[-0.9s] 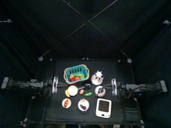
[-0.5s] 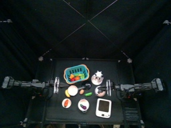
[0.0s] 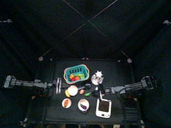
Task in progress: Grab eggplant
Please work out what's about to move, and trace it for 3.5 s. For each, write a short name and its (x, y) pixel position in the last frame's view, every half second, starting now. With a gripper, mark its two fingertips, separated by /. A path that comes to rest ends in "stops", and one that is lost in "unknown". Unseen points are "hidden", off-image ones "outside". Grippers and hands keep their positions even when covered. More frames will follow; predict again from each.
robot's right gripper: (91, 95)/(91, 95) (86, 100)/(86, 97) (82, 107)/(82, 101) (83, 108)/(84, 102) (82, 109)/(83, 102) (83, 109)/(83, 103) (82, 108)/(83, 103) (80, 107)/(81, 102)

